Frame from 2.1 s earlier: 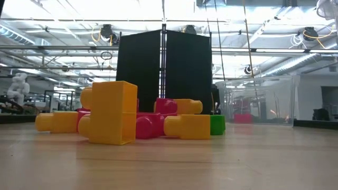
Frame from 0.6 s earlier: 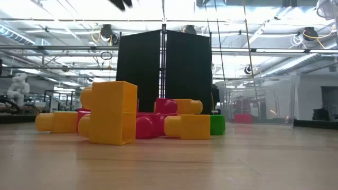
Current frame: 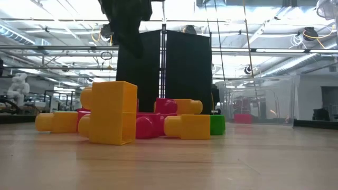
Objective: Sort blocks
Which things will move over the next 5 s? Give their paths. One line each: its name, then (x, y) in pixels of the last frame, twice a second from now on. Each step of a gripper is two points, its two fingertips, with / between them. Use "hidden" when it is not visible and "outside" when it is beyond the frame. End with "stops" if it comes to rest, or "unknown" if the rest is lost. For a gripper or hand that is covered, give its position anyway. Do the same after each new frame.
red block: (127, 113) (127, 113) (128, 113) hidden (137, 113) (141, 102) (165, 69) (199, 25) (220, 34) (231, 42) (229, 58)
robot's left gripper: (141, 59)/(143, 54) (136, 77)/(136, 74) (134, 92)/(134, 90) (135, 118)/(135, 119) (137, 116)/(137, 116) (147, 98)/(147, 98) (174, 55)/(174, 55) (202, 17)/(202, 17) (226, 22)/(226, 22) (232, 43)/(232, 43) (237, 36)/(238, 35)

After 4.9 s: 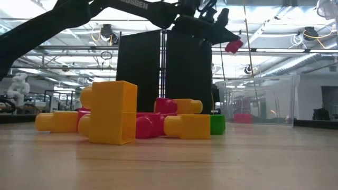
red block: (234, 45) (211, 109) (212, 114) (241, 122) (241, 122) (241, 122) (241, 122) (241, 122) (240, 122) (242, 122) (247, 119)
robot's left gripper: (237, 37)/(237, 37) (234, 37)/(239, 32) (222, 32)/(225, 26) (217, 62)/(221, 59) (229, 72)/(236, 69) (232, 85)/(240, 83) (234, 83)/(242, 81) (234, 83)/(242, 81) (237, 113)/(245, 114) (238, 126)/(243, 127) (246, 119)/(246, 119)
robot's right gripper: outside outside outside/(302, 0) outside/(302, 2) outside/(302, 2) outside/(303, 5) outside/(303, 5) outside/(303, 5) outside/(303, 7) stops

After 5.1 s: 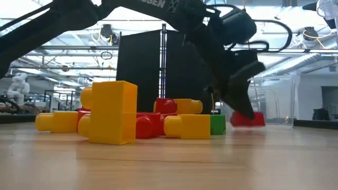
red block: (248, 119) (255, 92) (256, 64) (250, 43) (231, 39) (239, 43) (237, 36) (224, 50) (229, 59) (233, 71) (238, 117)
robot's left gripper: (248, 115)/(249, 114) (254, 88)/(255, 87) (254, 64)/(255, 63) (253, 34)/(253, 33) (231, 36)/(231, 35) (240, 42)/(240, 42) (238, 32)/(239, 32) (221, 50)/(222, 50) (231, 55)/(231, 55) (233, 55)/(234, 54) (232, 54)/(237, 52)
robot's right gripper: outside/(303, 8) outside/(303, 9) outside/(302, 10) outside/(302, 10) outside/(301, 12) (303, 0)/(301, 13) (302, 2)/(301, 15) (302, 2)/(301, 15) (301, 6)/(301, 17) stops

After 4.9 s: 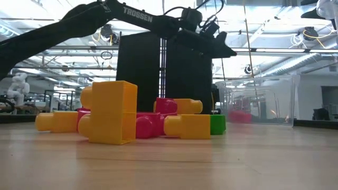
yellow block: (167, 115) (167, 115) (167, 115) (167, 115) (167, 115) (167, 115) (168, 115) hidden hidden (178, 65) (173, 81)
robot's left gripper: (232, 54)/(236, 53) (219, 26)/(222, 20) (183, 36)/(182, 28) (176, 81)/(178, 80) (176, 85)/(180, 84) (166, 94)/(169, 93) (162, 110)/(164, 111) (166, 112)/(167, 112) (168, 86)/(170, 86) (172, 63)/(174, 64) (162, 74)/(163, 75)
robot's right gripper: (301, 6)/(301, 17) (301, 8)/(301, 19) (301, 10)/(302, 20) (302, 11)/(302, 21) (302, 10)/(302, 21) (302, 10)/(302, 21) (302, 10)/(302, 21) (302, 10)/(302, 21) (302, 12)/(302, 23) stops

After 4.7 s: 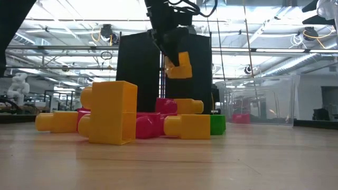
yellow block: (178, 65) (170, 92) hidden hidden hidden hidden (183, 91) hidden hidden hidden hidden
robot's left gripper: (172, 62)/(175, 63) (160, 88)/(161, 90) (168, 93)/(171, 98) (174, 92)/(176, 97) (182, 99)/(182, 103) (180, 111)/(179, 113) (180, 97)/(180, 98) outside outside outside outside

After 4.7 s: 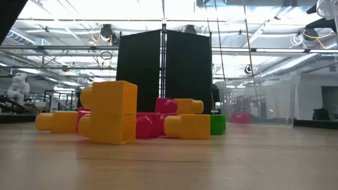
robot's left gripper: outside outside outside (201, 70)/(203, 71) (193, 98)/(193, 99) (187, 111)/(187, 112) (193, 76)/(195, 77) outside outside outside outside
robot's right gripper: (307, 14)/(306, 27) (308, 14)/(306, 27) (308, 14)/(306, 27) (308, 14)/(306, 26) (311, 20)/(309, 32) stops

